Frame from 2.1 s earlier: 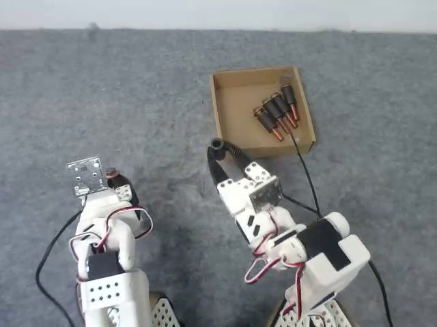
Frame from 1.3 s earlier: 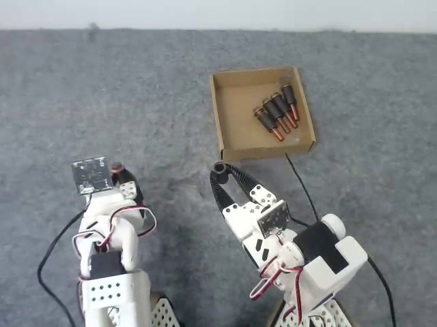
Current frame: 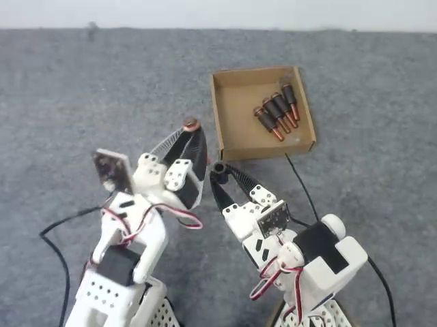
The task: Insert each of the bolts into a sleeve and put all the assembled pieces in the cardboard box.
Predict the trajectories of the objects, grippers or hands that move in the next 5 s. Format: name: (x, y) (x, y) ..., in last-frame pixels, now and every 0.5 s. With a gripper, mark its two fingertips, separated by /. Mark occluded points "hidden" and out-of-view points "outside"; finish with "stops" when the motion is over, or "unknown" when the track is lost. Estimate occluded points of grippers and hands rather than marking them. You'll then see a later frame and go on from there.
copper bolt: (199, 141) (214, 130) (218, 134) (215, 140) (215, 147) (219, 164) (222, 170) (226, 172) (230, 173) stops
black sleeve: (221, 172) (221, 172) (221, 172) (221, 173) (222, 173) (223, 173) (223, 173) (226, 173) (230, 173) stops
left gripper: (186, 129)/(199, 129) (203, 118)/(215, 120) (209, 122)/(220, 124) (204, 128)/(217, 129) (203, 135)/(216, 136) (209, 153)/(221, 155) (212, 161)/(224, 164) (213, 164)/(230, 168) (210, 161)/(232, 165) (197, 141)/(217, 142) (165, 148)/(178, 147)
right gripper: (212, 174)/(227, 166) (212, 174)/(227, 166) (212, 174)/(227, 166) (212, 175)/(227, 167) (214, 175)/(228, 166) (215, 174)/(230, 166) (215, 174)/(230, 166) (218, 172)/(234, 165) (222, 171)/(237, 164) stops

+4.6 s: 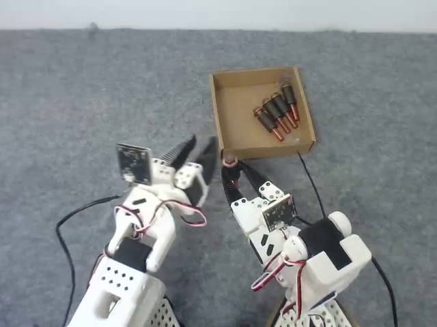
copper bolt: (232, 171) (232, 171) (232, 173) (240, 166) (262, 137) (277, 97) (274, 81) (268, 91) (259, 104) (250, 117) (248, 124)
black sleeve: (232, 171) (232, 171) (232, 172) (240, 166) (262, 137) (277, 97) (274, 80) (267, 89) (257, 102) (247, 114) (245, 119)
left gripper: (195, 137)/(214, 138) (157, 151)/(169, 149) (135, 168)/(141, 165) (125, 184)/(131, 181) (111, 187)/(117, 185) stops
right gripper: (223, 169)/(240, 163) (223, 169)/(240, 163) (224, 170)/(240, 164) (232, 164)/(248, 159) (254, 134)/(271, 131) (268, 94)/(285, 91) (266, 78)/(282, 75) (263, 88)/(278, 84) (260, 97)/(275, 93) (257, 107)/(272, 102) (272, 107)/(286, 102)

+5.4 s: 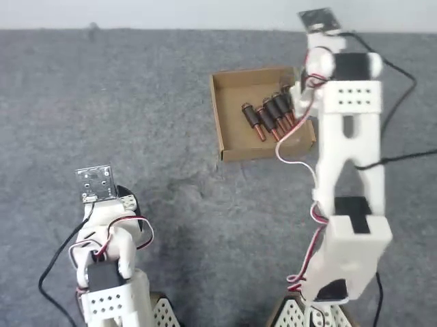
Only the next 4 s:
left gripper: (112, 188)/(118, 186) (112, 188)/(118, 186) (112, 188)/(118, 186) (112, 189)/(119, 187) (122, 194)/(129, 193) (129, 198)/(135, 197) (129, 199)/(135, 197) (131, 205)/(137, 204) (132, 207)/(138, 206)
right gripper: (305, 99)/(318, 97) (324, 127)/(335, 126) (322, 180)/(330, 179) (308, 206)/(315, 205) (298, 219)/(305, 217) (295, 222)/(302, 220) (295, 215)/(302, 213) (296, 223)/(302, 221) (296, 225)/(302, 223)

